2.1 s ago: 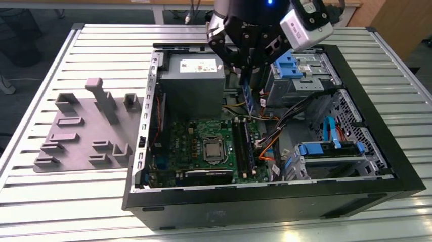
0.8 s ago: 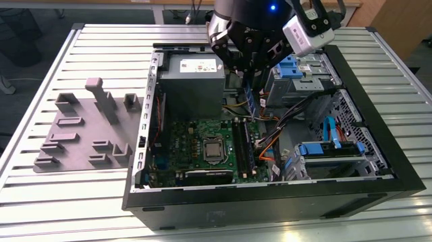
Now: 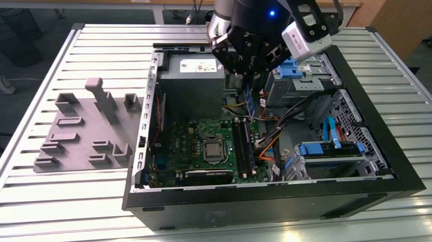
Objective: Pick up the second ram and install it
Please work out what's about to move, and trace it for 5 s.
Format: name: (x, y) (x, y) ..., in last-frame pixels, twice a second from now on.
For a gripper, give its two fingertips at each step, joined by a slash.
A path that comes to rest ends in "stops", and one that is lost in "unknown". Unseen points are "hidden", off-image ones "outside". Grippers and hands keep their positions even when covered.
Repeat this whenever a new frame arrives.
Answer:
blue RAM stick: (249, 101) (249, 103) (249, 105) (248, 106) (248, 108) (248, 109) (248, 109) stops

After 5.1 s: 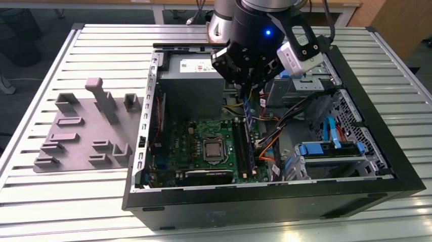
blue RAM stick: (247, 112) (247, 112) (247, 114) (246, 117) (246, 120) (246, 122) (245, 124) (245, 126) (244, 129) (244, 131) (243, 133)
gripper: (243, 101)/(241, 101) (243, 101)/(241, 101) (243, 102)/(241, 102) (243, 105)/(241, 105) (242, 107)/(240, 107) (242, 110)/(240, 110) (241, 112)/(239, 112) (241, 114)/(239, 114) (240, 116)/(238, 116) (240, 118)/(238, 118) (239, 121)/(237, 121)

